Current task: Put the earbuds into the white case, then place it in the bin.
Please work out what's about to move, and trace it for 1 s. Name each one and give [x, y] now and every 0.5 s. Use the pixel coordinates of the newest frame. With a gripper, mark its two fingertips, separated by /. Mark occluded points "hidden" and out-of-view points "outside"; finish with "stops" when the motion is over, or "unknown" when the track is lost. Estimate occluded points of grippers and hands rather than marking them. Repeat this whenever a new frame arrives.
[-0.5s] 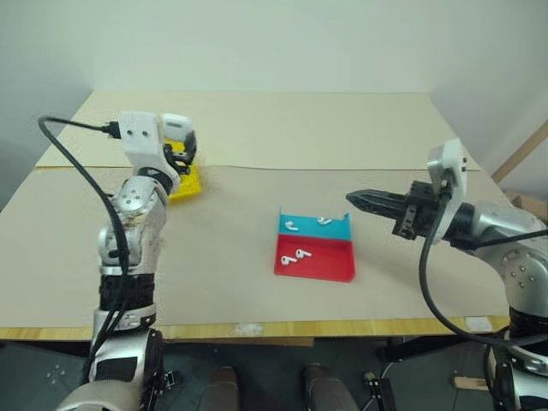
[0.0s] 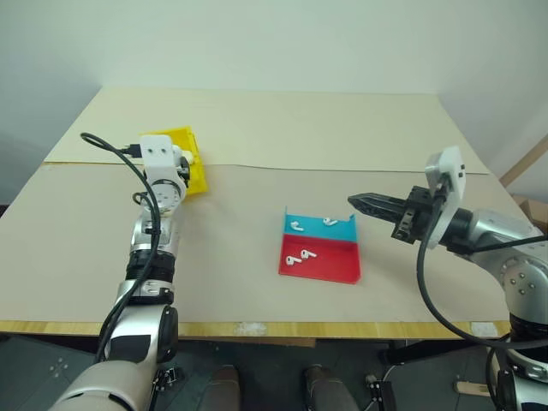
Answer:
left gripper: [170, 153]/[185, 158] [160, 145]/[197, 146] [175, 170]/[208, 185]
right gripper: [348, 198]/[348, 200] [348, 203]/[349, 206] [372, 238]/[373, 240]

